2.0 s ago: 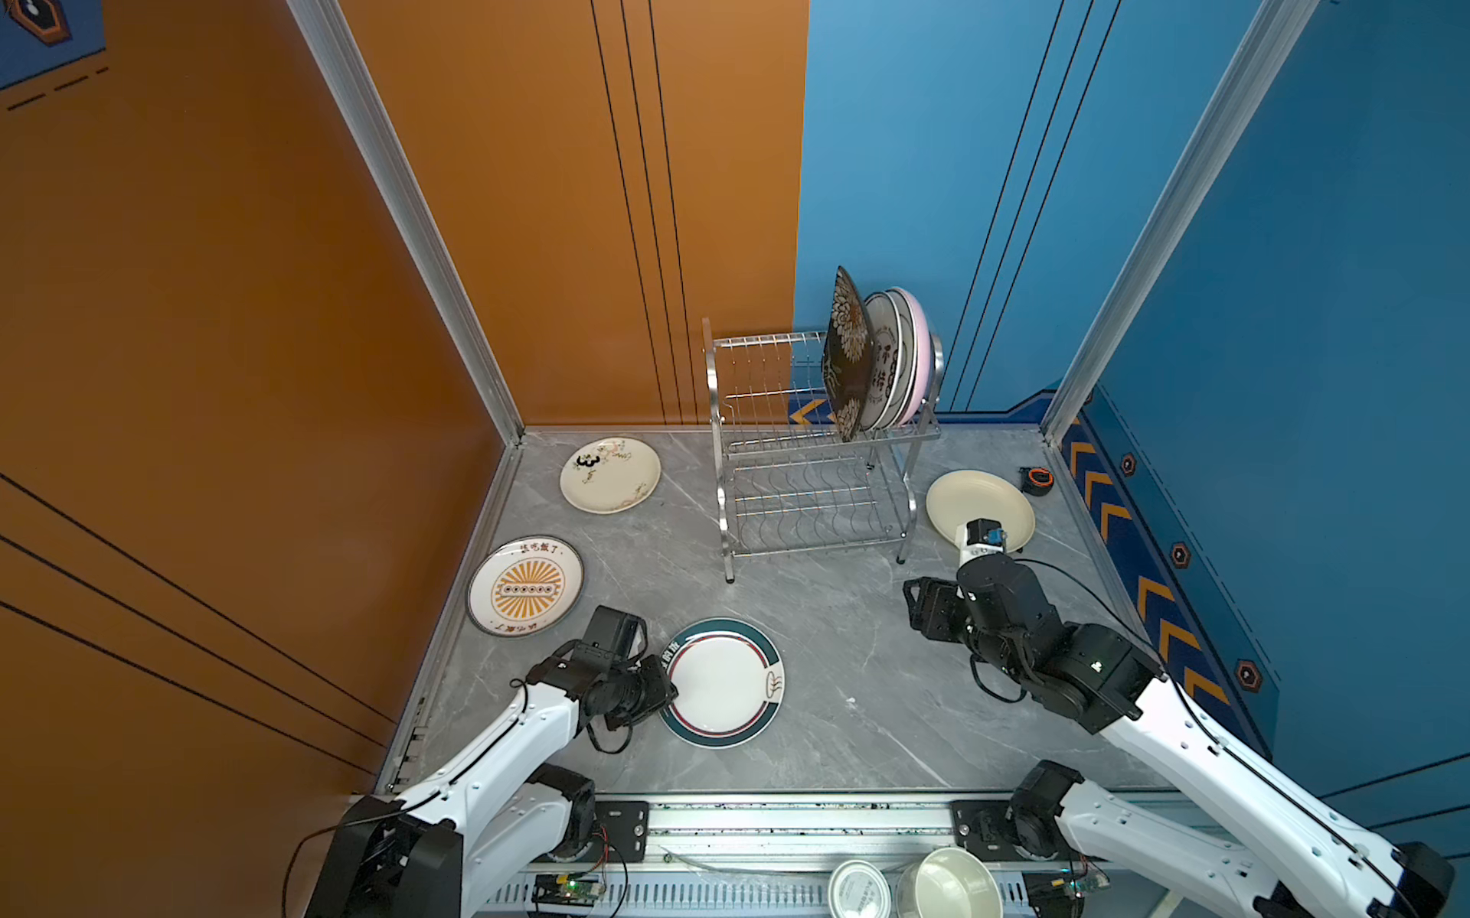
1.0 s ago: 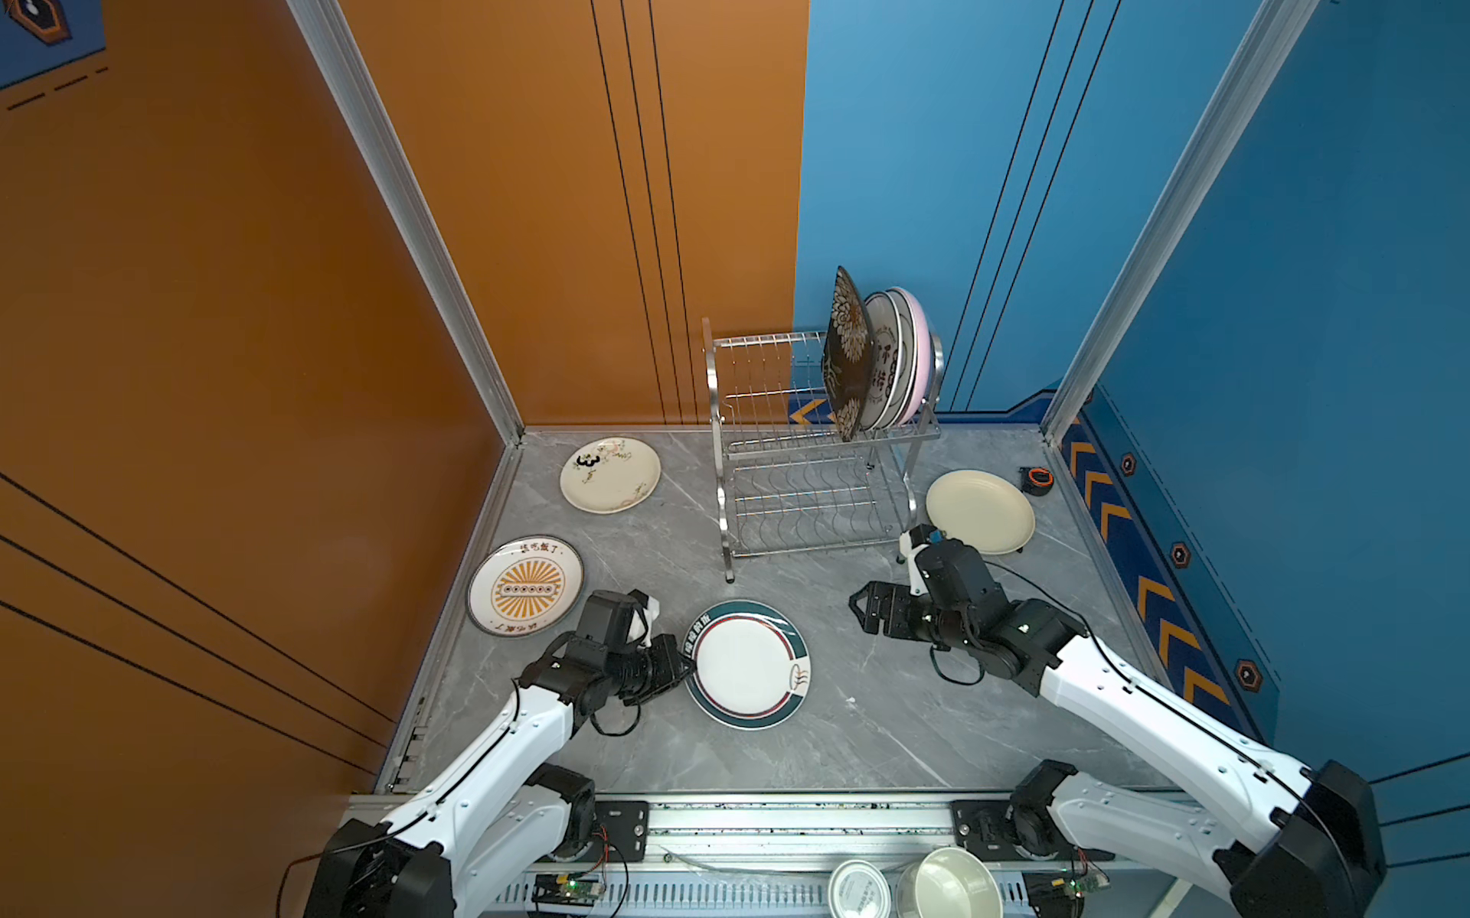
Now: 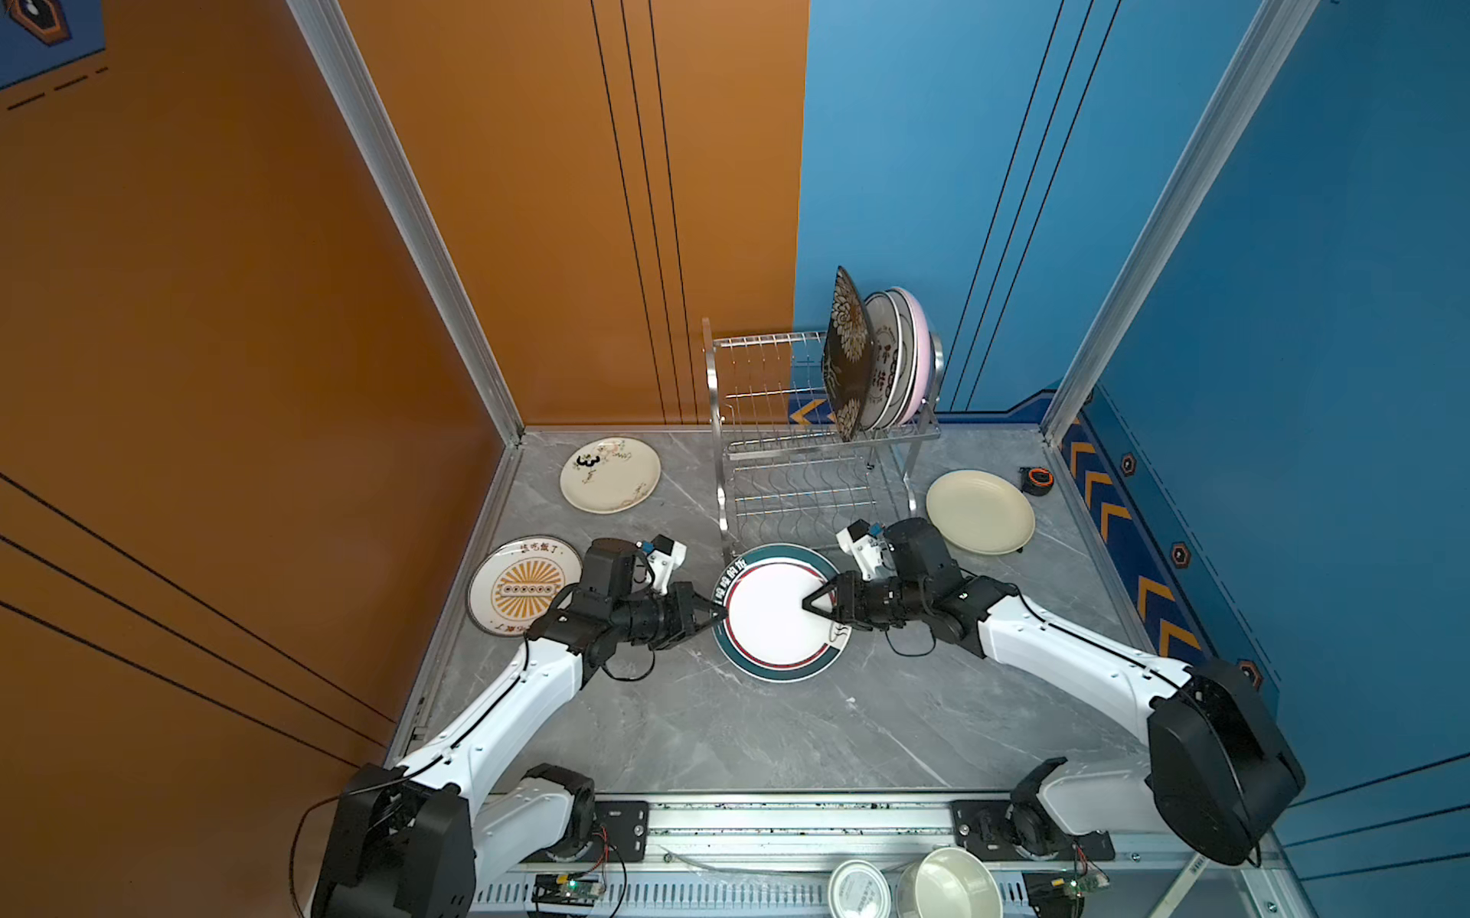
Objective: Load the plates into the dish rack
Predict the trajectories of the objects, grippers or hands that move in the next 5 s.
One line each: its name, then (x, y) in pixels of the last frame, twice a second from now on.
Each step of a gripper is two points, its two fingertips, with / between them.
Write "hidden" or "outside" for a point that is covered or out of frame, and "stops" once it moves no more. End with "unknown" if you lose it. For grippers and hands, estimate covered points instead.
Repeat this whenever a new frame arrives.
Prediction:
white plate with green rim: (781, 613) (776, 606) (813, 583) (828, 484) (838, 387) (817, 352) (812, 340) (814, 346) (818, 354) (823, 364) (834, 366)
robot's left gripper: (724, 614)/(726, 613) (719, 604)/(734, 594) (696, 591)/(727, 571) (681, 588)/(719, 566) (677, 585)/(718, 565) (673, 581)/(714, 560) (668, 578)/(709, 557) stops
robot's right gripper: (803, 605)/(814, 609) (808, 597)/(811, 598) (848, 576)/(851, 576) (896, 497)/(901, 496) (872, 392)/(878, 391) (836, 339)/(841, 339) (842, 331)/(847, 331) (844, 335)/(849, 335) (844, 350)/(849, 350) (841, 358)/(850, 358) (831, 365)/(858, 363)

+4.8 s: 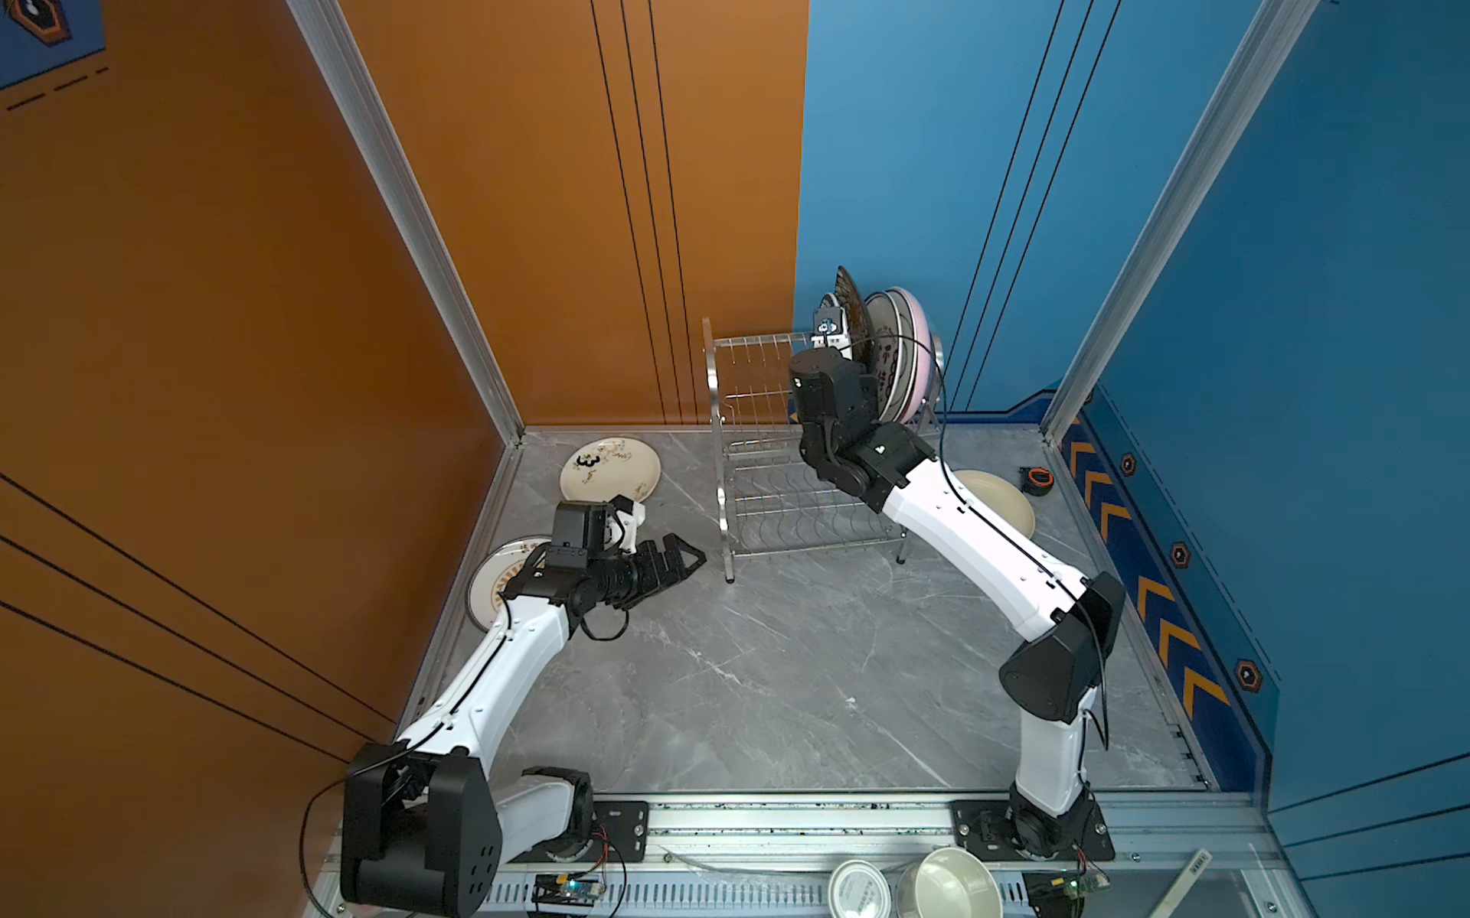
robot's right gripper: (835, 364)/(854, 362) (831, 372)/(867, 370) (875, 430)/(916, 431) (976, 509)/(1011, 523) (1013, 541)/(1036, 563) (1003, 535)/(1020, 555) (1000, 539)/(1014, 557) (1000, 543)/(1009, 555) (1004, 543)/(1005, 544) (1014, 532)/(1015, 533) (1034, 547)/(1035, 548)

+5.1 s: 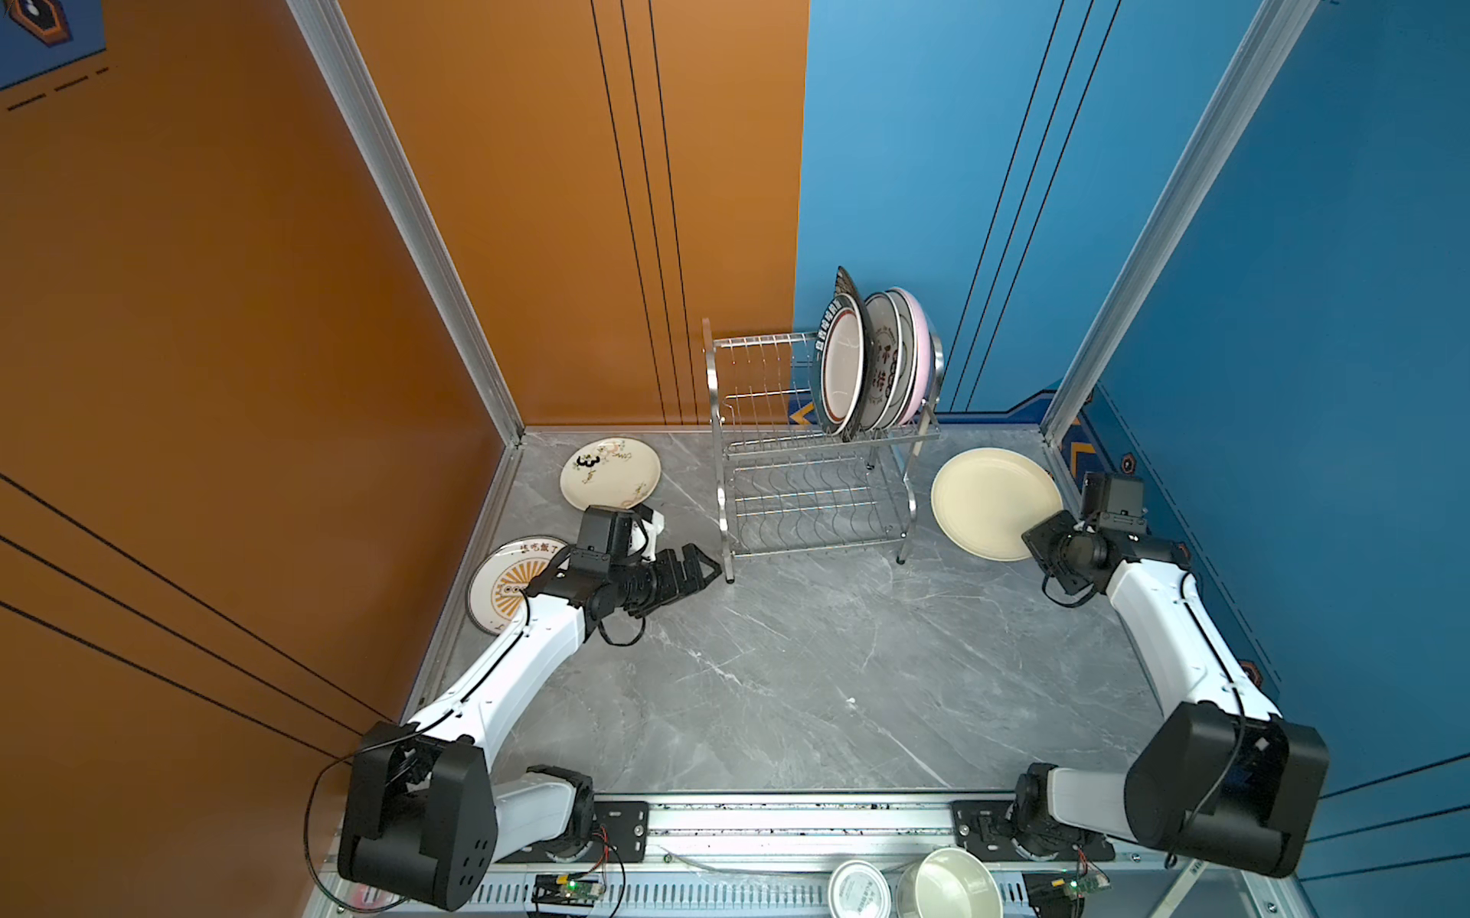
plain cream plate: (997, 505) (958, 530) (888, 562) (839, 574) (789, 587) (779, 589) (781, 586) (779, 584) (793, 570) (816, 505) (823, 407)
robot's left gripper: (677, 590)/(720, 570) (692, 592)/(734, 576) (715, 589)/(751, 575) (728, 588)/(760, 577) (737, 583)/(748, 579) (740, 582)/(745, 581) (745, 578)/(749, 576) (736, 575)/(746, 570) (705, 574)/(728, 562) (678, 577)/(708, 562) (673, 581)/(708, 564)
robot's right gripper: (1037, 549)/(1038, 550) (1010, 570)/(1011, 571) (936, 597)/(937, 597) (859, 586)/(860, 586) (842, 587)/(843, 587) (832, 572)/(861, 576) (808, 574)/(824, 579) (806, 570)/(810, 571) (827, 562)/(833, 562) (861, 506)/(870, 505) (857, 393)/(867, 393)

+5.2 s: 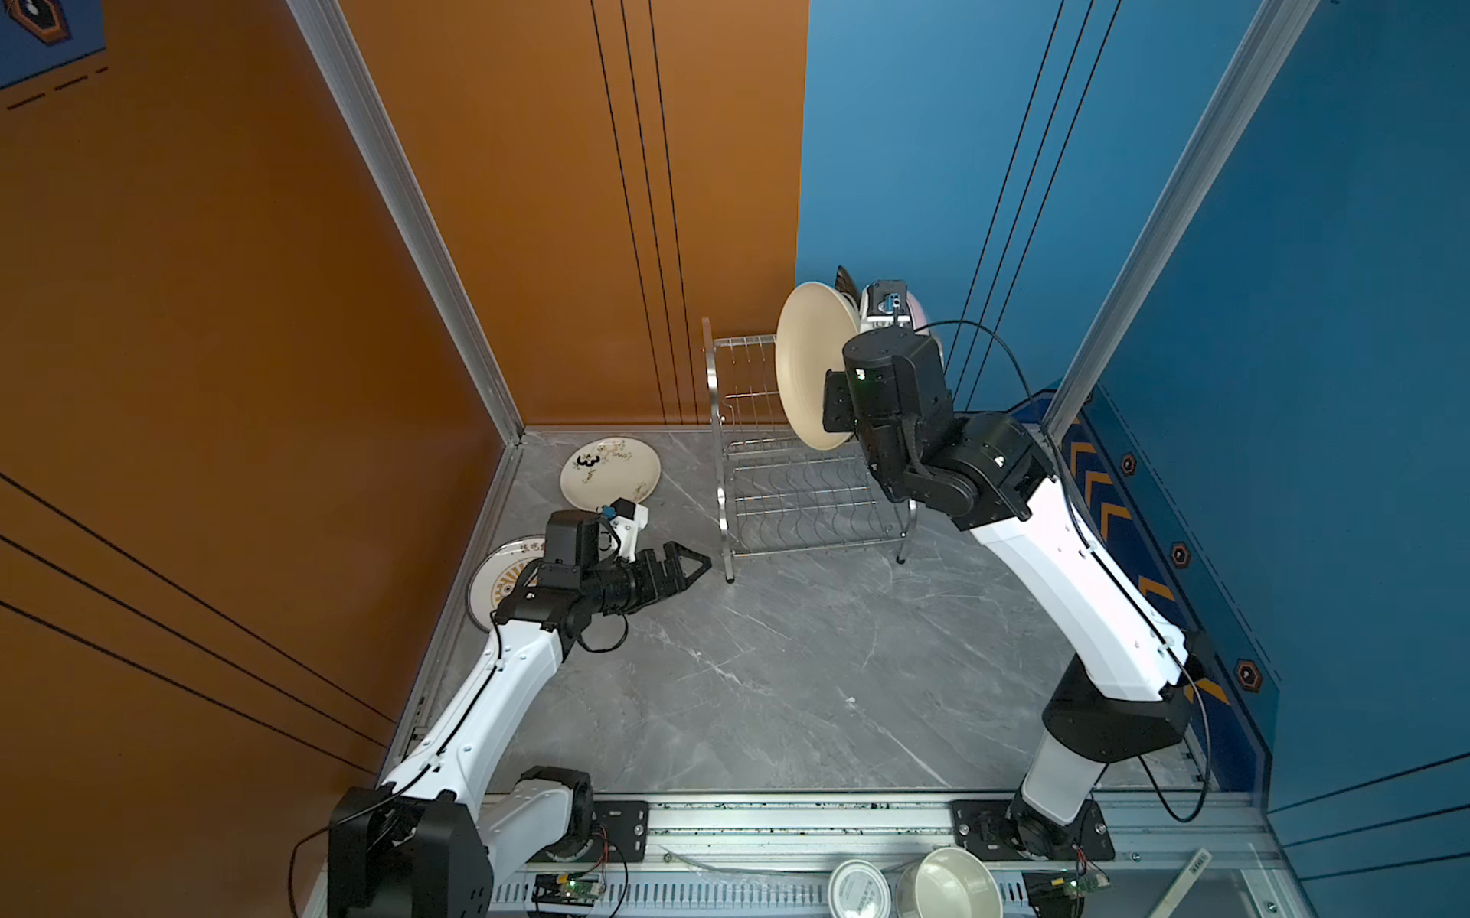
robot's left gripper: (671, 581)/(708, 563) (669, 579)/(706, 561) (668, 579)/(706, 561) (667, 579)/(705, 561) (667, 578)/(705, 561) (664, 576)/(703, 559) (629, 583)/(672, 559) (538, 583)/(578, 550) (473, 605)/(495, 578) (452, 623)/(471, 597) (455, 627)/(479, 596)
robot's right gripper: (853, 363)/(864, 363) (834, 345)/(844, 344) (838, 345)/(847, 345) (834, 353)/(842, 352) (826, 354)/(847, 353) (814, 352)/(855, 350) (821, 368)/(873, 365) (845, 421)/(899, 420) (865, 448)/(916, 448) (877, 449)/(927, 450) (891, 447)/(940, 450)

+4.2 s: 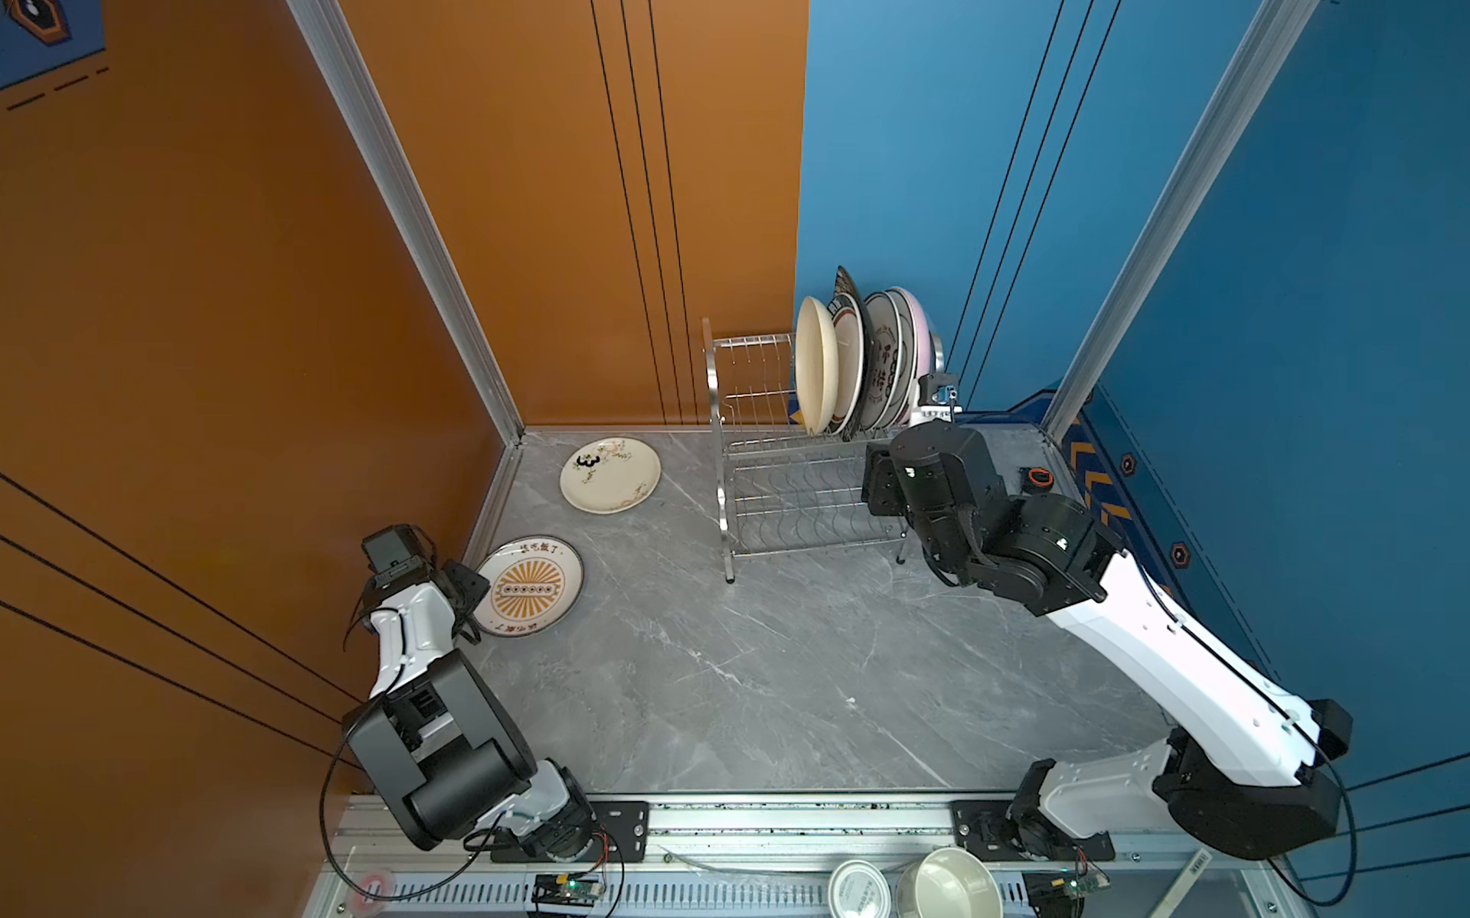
white plate with orange sunburst: (526, 585) (533, 581) (540, 576) (547, 571) (548, 569) (550, 567) (555, 571) (567, 583) (598, 615) (606, 666) (606, 668)
robot's left gripper: (457, 612)/(475, 588) (450, 626)/(474, 594) (466, 621)/(490, 591) (493, 606)/(518, 579) (485, 555)/(510, 532) (514, 526)/(535, 510) (523, 526)/(544, 511) (529, 546)/(551, 531) (584, 560)/(607, 547) (606, 602)/(632, 589) (537, 642)/(576, 596)
robot's right gripper: (870, 448)/(920, 449) (882, 448)/(932, 450) (893, 450)/(942, 452) (898, 455)/(948, 457) (901, 463)/(950, 467) (908, 463)/(956, 469) (908, 462)/(955, 468) (906, 464)/(952, 471) (908, 486)/(954, 493) (919, 506)/(965, 514) (913, 515)/(959, 522)

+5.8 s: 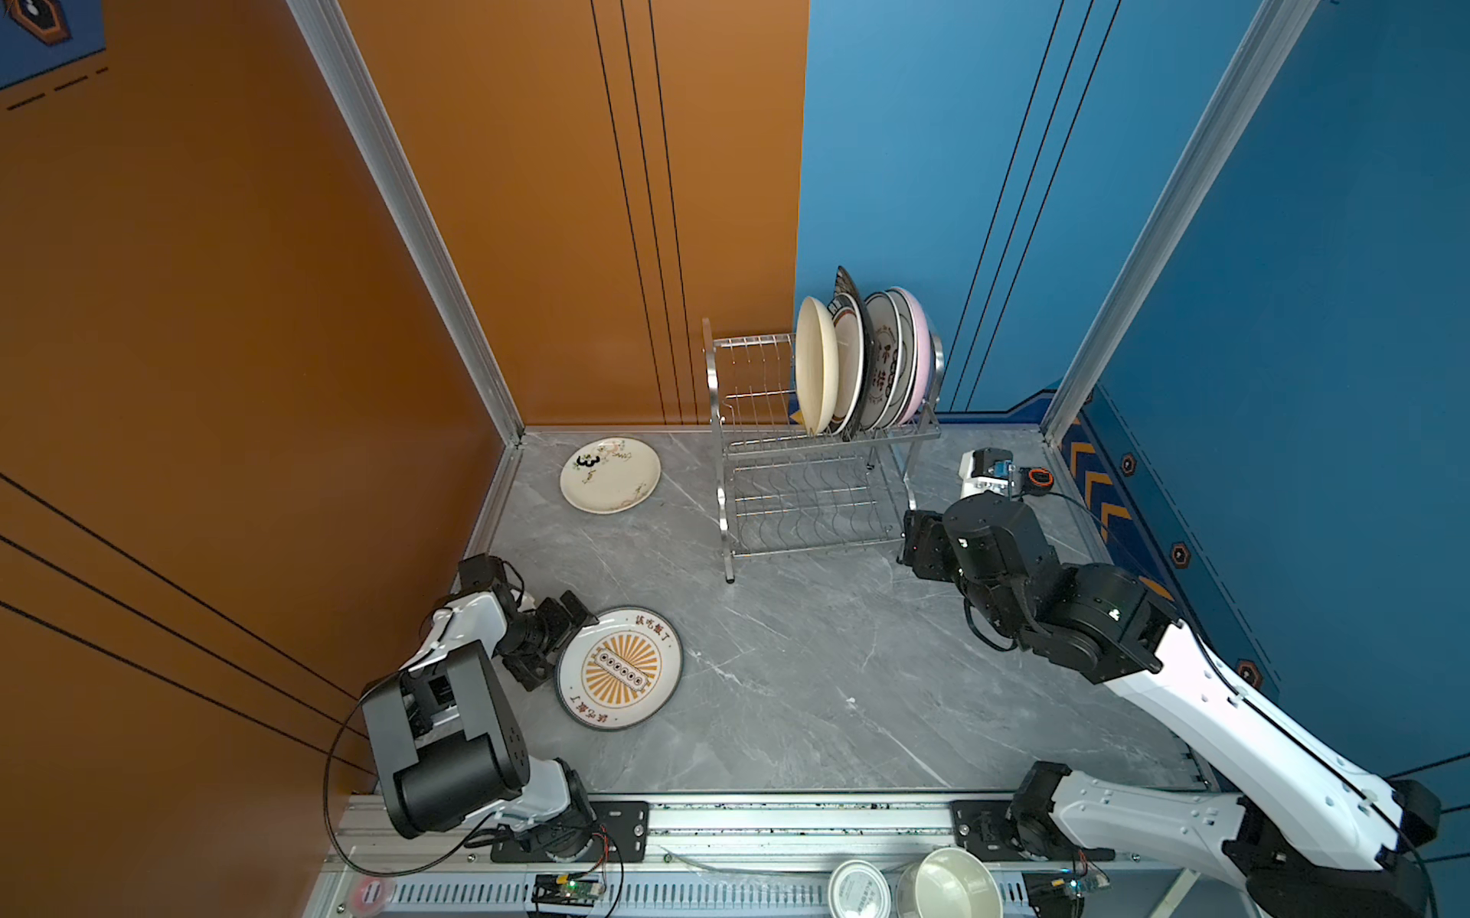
white plate with orange sunburst: (618, 668) (678, 662) (723, 657) (735, 656) (739, 655) (751, 649) (763, 642) (777, 618) (790, 594) stops
robot's left gripper: (559, 668)/(598, 622) (620, 660)/(663, 624) (678, 660)/(722, 631) (672, 671)/(703, 652) (684, 664)/(702, 652) (700, 657)/(704, 654) (711, 653)/(714, 651) (722, 613)/(724, 612) (733, 599)/(735, 598) stops
robot's right gripper: (907, 516)/(954, 523) (906, 517)/(953, 523) (901, 522)/(947, 528) (895, 538)/(940, 544) (906, 556)/(947, 566) (901, 560)/(941, 571) (895, 567)/(934, 578) (852, 590)/(887, 600) (821, 581)/(846, 592) (816, 582)/(828, 589) (821, 582)/(824, 584)

